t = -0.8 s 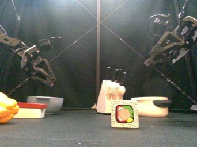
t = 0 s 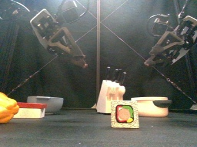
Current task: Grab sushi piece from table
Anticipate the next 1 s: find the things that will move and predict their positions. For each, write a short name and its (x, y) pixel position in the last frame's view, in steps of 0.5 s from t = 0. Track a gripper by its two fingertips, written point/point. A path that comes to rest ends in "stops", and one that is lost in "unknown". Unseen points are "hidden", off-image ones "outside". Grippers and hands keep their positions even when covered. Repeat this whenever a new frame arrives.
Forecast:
robot's left gripper: (82, 59)/(76, 47) (104, 57)/(95, 40) (120, 70)/(111, 60)

